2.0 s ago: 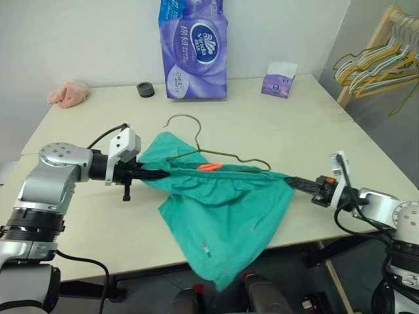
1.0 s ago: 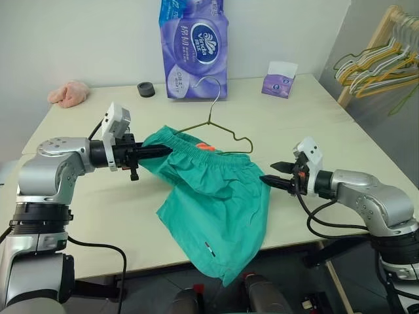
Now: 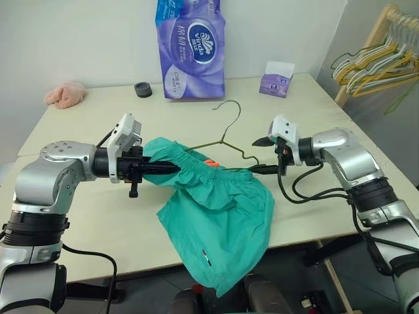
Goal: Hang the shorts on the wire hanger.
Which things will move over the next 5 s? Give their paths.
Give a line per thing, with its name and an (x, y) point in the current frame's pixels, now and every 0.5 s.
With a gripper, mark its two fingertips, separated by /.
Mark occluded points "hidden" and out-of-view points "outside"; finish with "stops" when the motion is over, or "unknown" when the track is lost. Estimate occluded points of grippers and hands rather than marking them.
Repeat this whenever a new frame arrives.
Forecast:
green wire hanger: (212, 147) (215, 154) (216, 157) (215, 152) (211, 159) (209, 168) (205, 174) (206, 171) (204, 155) (201, 134) (199, 124)
left gripper: (180, 167)/(181, 169) (181, 169)/(182, 171) (174, 154)/(176, 161) (152, 135)/(159, 150) (139, 149)/(144, 163) (154, 157)/(157, 175) (158, 166)/(171, 191) (175, 182)/(176, 186) (176, 174)/(177, 176) (176, 162)/(176, 164) (175, 156)/(175, 157)
right gripper: (251, 145)/(247, 169) (245, 163)/(244, 172) (245, 172)/(245, 174) (244, 173)/(244, 175) (242, 178)/(242, 180) (242, 179)/(242, 180) (240, 180)/(240, 182) (241, 179)/(241, 181) (246, 175)/(241, 183) (253, 170)/(242, 186) (247, 174)/(235, 187)

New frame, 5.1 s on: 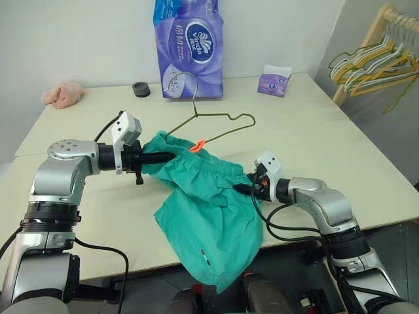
teal shorts: (206, 205) (212, 198) (220, 195) (221, 193) (223, 192) (224, 191) (225, 190) (226, 196) (228, 199) (228, 200) (232, 199)
green wire hanger: (198, 123) (198, 118) (200, 128) (198, 137) (196, 143) (198, 151) (202, 154) (209, 163) (213, 171) (217, 171) (221, 165)
left gripper: (175, 155)/(175, 156) (177, 152)/(177, 154) (174, 163)/(174, 164) (168, 171)/(168, 173) (166, 174)/(166, 176) (163, 179)/(163, 181) (168, 179)/(168, 181) (177, 187)/(177, 189) (180, 192)/(180, 193) (183, 190)/(183, 192) (172, 168)/(179, 184)
right gripper: (244, 176)/(232, 186) (249, 170)/(247, 171) (262, 160)/(261, 161) (268, 154)/(267, 156) (270, 151)/(269, 153) (272, 146)/(271, 149) (269, 146)/(266, 154) (270, 148)/(261, 178) (255, 162)/(253, 189) (247, 183)/(245, 185) (251, 183)/(250, 185)

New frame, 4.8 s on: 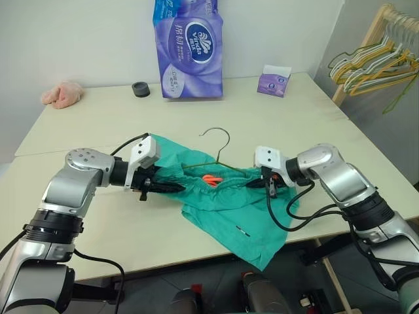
teal shorts: (230, 200) (235, 199) (252, 200) (291, 204) (356, 186) (401, 174) (407, 171) (401, 166) (398, 163) (409, 178) (418, 200)
green wire hanger: (217, 169) (227, 158) (268, 157) (339, 167) hidden hidden hidden hidden hidden hidden hidden
left gripper: (178, 176)/(186, 188) (162, 156)/(168, 178) (161, 137)/(171, 158) (232, 144)/(236, 170) (303, 128)/(305, 167) (335, 117)/(336, 161) (359, 106)/(360, 154) (386, 89)/(387, 138) (364, 97)/(367, 141) (266, 100)/(281, 128) (174, 113)/(202, 123)
right gripper: (247, 183)/(245, 185) (257, 182)/(256, 184) (286, 193)/(285, 195) (334, 207)/(333, 209) outside outside outside outside outside outside (308, 116)/(280, 130)

